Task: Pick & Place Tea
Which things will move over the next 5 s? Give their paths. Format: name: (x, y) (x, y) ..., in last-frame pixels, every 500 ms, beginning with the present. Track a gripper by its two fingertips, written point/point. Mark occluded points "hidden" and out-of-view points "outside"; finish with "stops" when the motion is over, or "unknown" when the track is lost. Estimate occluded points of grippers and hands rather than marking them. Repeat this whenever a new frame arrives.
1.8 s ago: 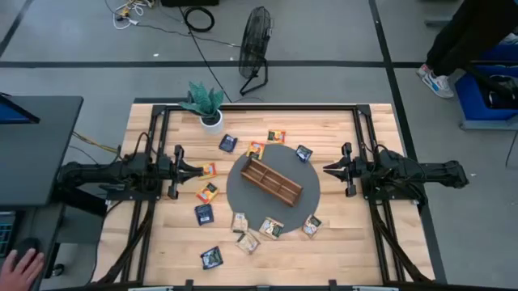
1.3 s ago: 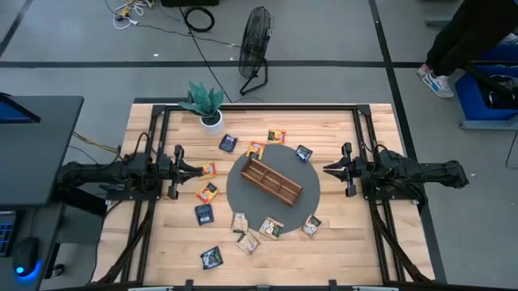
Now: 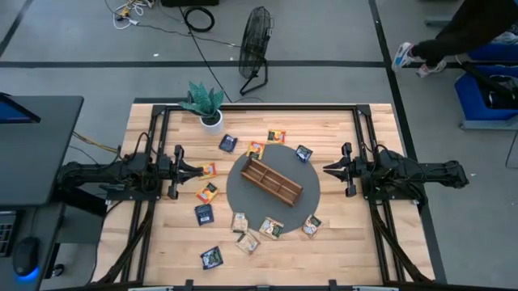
robot's right gripper: (323, 170)/(323, 168) (323, 170)/(323, 168) (323, 170)/(323, 168) (323, 170)/(323, 168) (323, 170)/(323, 168) (323, 170)/(323, 168) (323, 170)/(323, 168) (323, 169)/(323, 167) (323, 170)/(322, 168) (320, 178)/(320, 177) (320, 193)/(319, 188)

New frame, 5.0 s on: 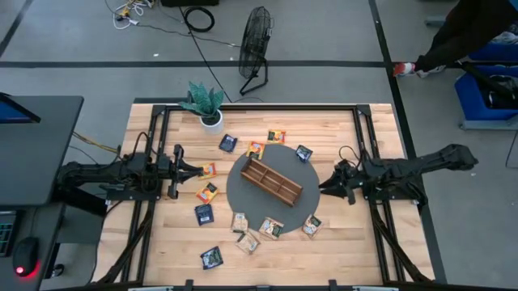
robot's right gripper: (320, 193)/(319, 188) (317, 197)/(316, 190) (310, 220)/(310, 211) (312, 222)/(311, 212) (310, 220)/(309, 211) (310, 218)/(309, 216) (310, 220)/(310, 216) (313, 227)/(314, 216) (314, 224)/(314, 218) stops

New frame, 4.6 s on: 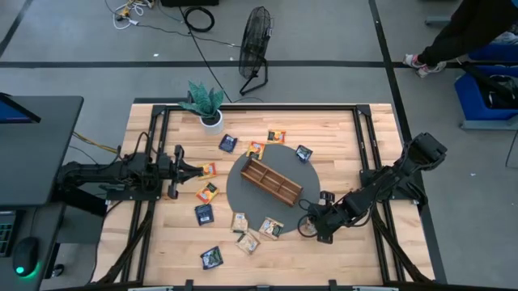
beige tea packet: (312, 226) (312, 224) (302, 209) (293, 195) (283, 183) (277, 176) (275, 172) (272, 170) (271, 169) (273, 171) (275, 173)
robot's left gripper: (202, 171)/(201, 173) (201, 168)/(200, 170) (203, 166)/(202, 169) (219, 161)/(219, 170) (240, 160)/(241, 170) (258, 160)/(260, 170) (267, 162)/(268, 172) (267, 162)/(268, 170) (266, 166)/(266, 167) (267, 170)/(267, 170) (269, 172)/(269, 172)
robot's right gripper: (315, 220)/(315, 220) (313, 219)/(313, 219) (298, 205)/(298, 205) (289, 182)/(289, 182) (282, 165)/(282, 165) (277, 160)/(277, 160) (277, 160)/(277, 160) (275, 162)/(275, 162) (274, 169)/(275, 168) (284, 175)/(287, 162) (283, 180)/(284, 168)

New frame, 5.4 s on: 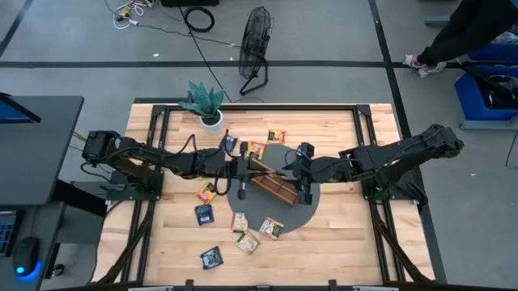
beige tea packet: (275, 173) (275, 172) (279, 174) (283, 175) (287, 177) (290, 179) (291, 181) stops
robot's left gripper: (269, 171)/(269, 172) (269, 171)/(269, 172) (267, 170)/(267, 175) (267, 174)/(267, 179) (267, 177)/(266, 183) (241, 172)/(240, 177) (227, 173)/(227, 178) stops
robot's right gripper: (281, 179)/(282, 169) (280, 176)/(280, 173) (286, 174)/(286, 174) (296, 178)/(296, 178) (301, 179)/(301, 179) (301, 179)/(301, 179) (297, 182)/(297, 182) (293, 182)/(293, 182) (293, 184)/(293, 184) (293, 183)/(294, 182) (296, 183)/(299, 177)

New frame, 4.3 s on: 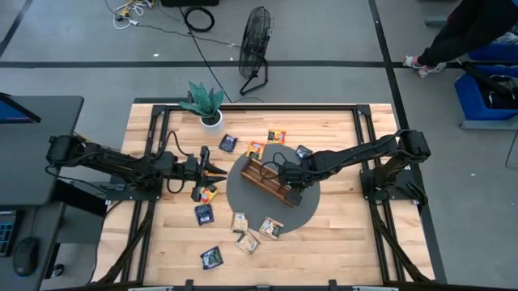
robot's right gripper: (293, 184)/(293, 183) (294, 183)/(296, 179) (294, 179)/(297, 173) (283, 199)/(285, 192) (288, 216)/(290, 209) (288, 226)/(291, 220) (288, 227)/(291, 223) (284, 229)/(288, 224) (281, 227)/(285, 221) (280, 227)/(284, 222) (278, 232)/(282, 226)

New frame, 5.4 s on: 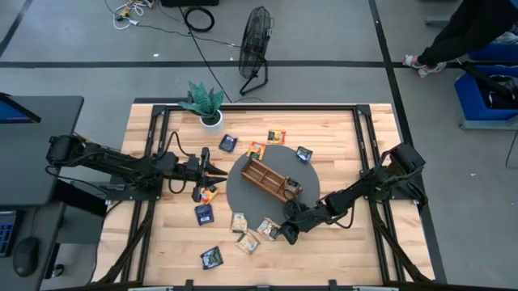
beige tea packet: (270, 229) (268, 229) (269, 228) (270, 224) (265, 214) (262, 203) (261, 196) (261, 194) (261, 194) (264, 192) (269, 194)
robot's left gripper: (228, 174)/(227, 179) (228, 174)/(227, 179) (228, 174)/(227, 179) (229, 176)/(228, 181) (231, 176)/(229, 186) (245, 181)/(243, 192) (255, 187)/(253, 197) (260, 190)/(258, 199) (259, 194)/(259, 194) (261, 191)/(261, 191) (263, 192)/(263, 192)
robot's right gripper: (279, 230)/(280, 226) (279, 226)/(279, 226) (280, 227)/(280, 227) (277, 221)/(277, 221) (276, 210)/(276, 210) (275, 197)/(275, 197) (274, 193)/(274, 193) (273, 193)/(273, 193) (273, 192)/(273, 192) (276, 194)/(278, 188) (290, 199)/(295, 191)

